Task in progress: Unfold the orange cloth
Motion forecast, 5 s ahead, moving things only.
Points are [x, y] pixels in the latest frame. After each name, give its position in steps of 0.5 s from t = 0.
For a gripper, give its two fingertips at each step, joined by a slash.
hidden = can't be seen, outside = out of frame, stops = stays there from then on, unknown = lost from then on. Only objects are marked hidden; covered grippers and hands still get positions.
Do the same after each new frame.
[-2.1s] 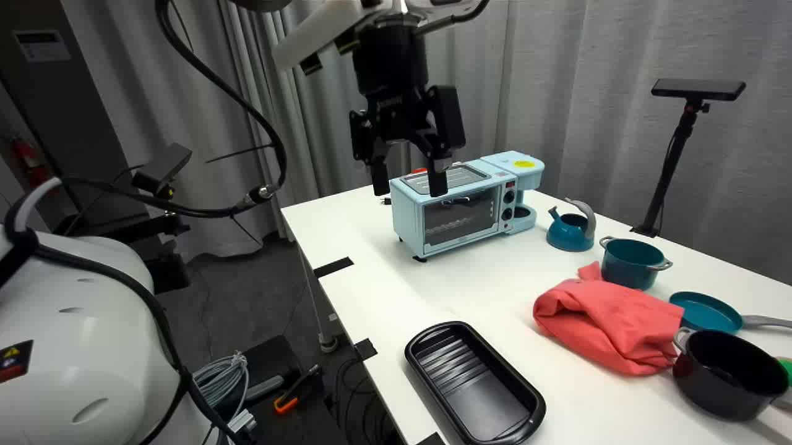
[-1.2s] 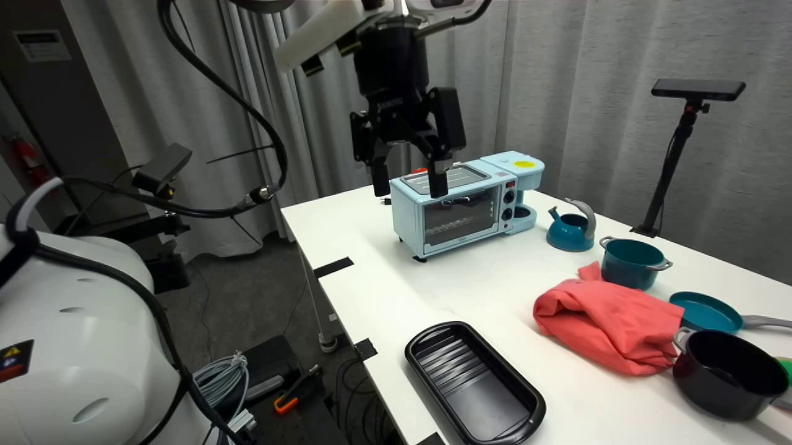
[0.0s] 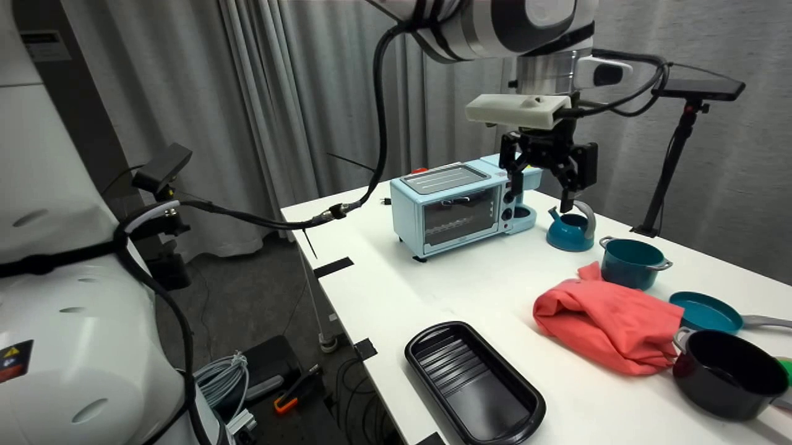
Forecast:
orange cloth: [609, 323] [609, 323] [609, 323] [609, 323] [609, 323] [609, 323] [609, 323] [614, 324] [627, 314] [622, 294] [594, 294]
gripper: [566, 211]/[520, 196] [583, 223]/[542, 207] [583, 223]/[542, 207] [594, 274]/[558, 250] [596, 310]/[573, 281] [603, 318]/[584, 289] [595, 322]/[584, 302] [598, 307]/[595, 303] [639, 278]/[636, 276] [629, 223]/[625, 221] [562, 240]/[558, 239]

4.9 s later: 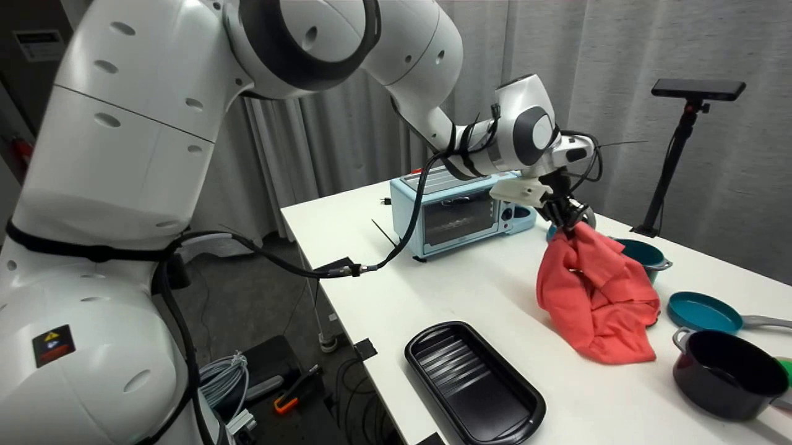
orange cloth: [596, 292] [578, 310] [577, 310] stops
gripper: [571, 236]/[567, 235] [529, 261]/[512, 256] [550, 272]/[516, 253] [563, 274]/[537, 249] [569, 282]/[548, 256] [567, 292]/[556, 276] [573, 283]/[571, 280] [579, 231]/[577, 229] [535, 205]/[533, 203] [487, 227]/[475, 215] [491, 239]/[468, 216]

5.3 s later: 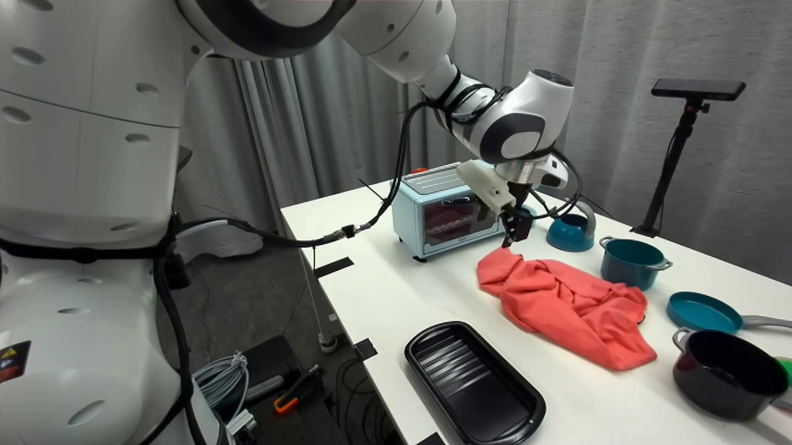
orange cloth: [570, 308] [570, 308] [570, 308] [570, 308] [570, 308] [570, 307] [569, 307] [569, 307] [570, 307] [571, 306] [580, 285]
gripper: [506, 246]/[483, 222] [537, 272]/[518, 245] [562, 308]/[545, 279] [572, 334]/[556, 304] [568, 344]/[557, 318] [559, 332]/[556, 324] [558, 326]/[555, 319] [560, 318]/[553, 303] [555, 308]/[555, 308] [559, 304]/[559, 303] [605, 240]/[604, 239]

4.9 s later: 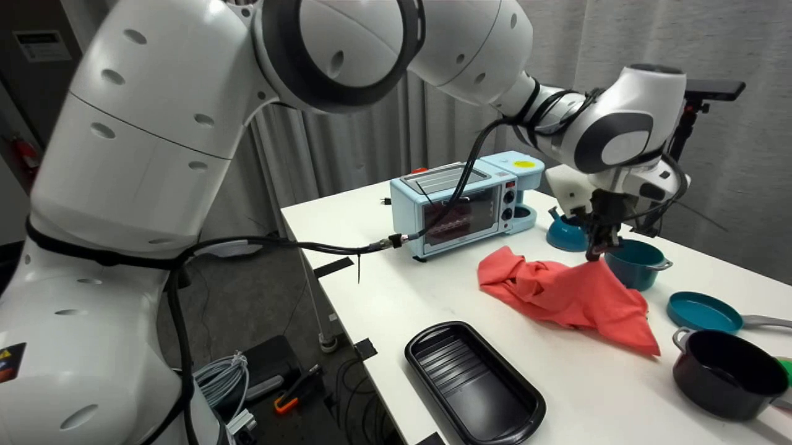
orange cloth: [573, 295] [597, 261] [582, 294] stops
gripper: [593, 260]/[592, 260] [634, 183]/[633, 183] [684, 66]/[684, 65] outside [688, 25]/[674, 11] [630, 158]/[611, 128] [595, 227]/[580, 198] [581, 262]/[568, 235] [600, 288]/[586, 264] [619, 290]/[611, 278] [626, 270]/[626, 270]

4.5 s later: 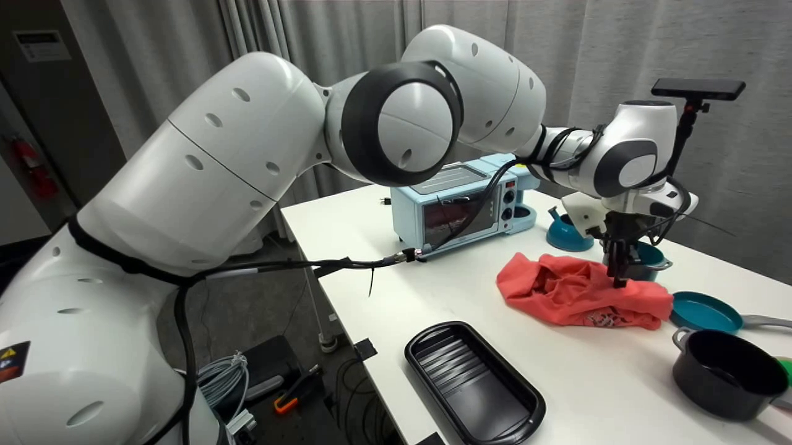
orange cloth: [582, 294] [582, 294] [582, 294] [582, 294] [582, 294] [582, 294] [582, 294] [580, 294] [589, 273] [595, 249] [588, 235]
gripper: [620, 288]/[613, 277] [625, 270]/[625, 270] [617, 282]/[608, 268] [619, 285]/[602, 261] [617, 285]/[600, 262] [616, 286]/[599, 262] [610, 296]/[594, 272] [598, 300]/[592, 289] [603, 269]/[601, 267] [623, 169]/[621, 167] [615, 62]/[613, 60]

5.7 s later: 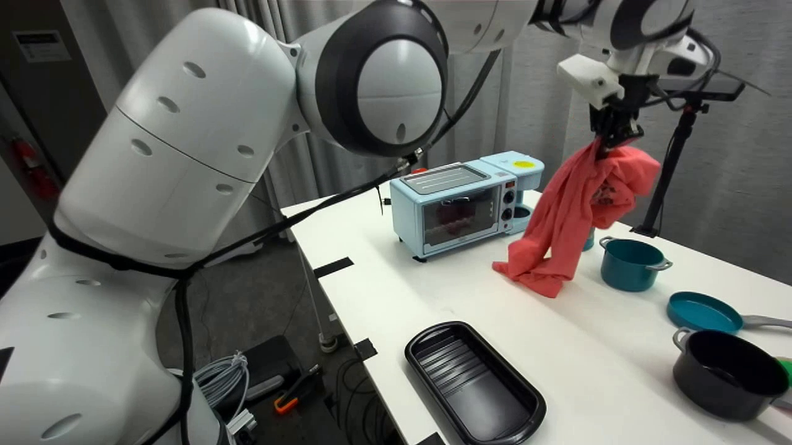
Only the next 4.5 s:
orange cloth: [577, 216] [595, 280] [582, 277] [537, 260] [524, 255] [527, 245] [517, 256] stops
gripper: [603, 158]/[601, 156] [641, 274]/[639, 272] [609, 265]/[607, 263] [534, 231]/[533, 229] [516, 229]/[514, 227] [527, 213]/[525, 211] [536, 201]/[523, 187] [548, 209]/[525, 182] [574, 213]/[547, 185] [581, 211]/[551, 182]

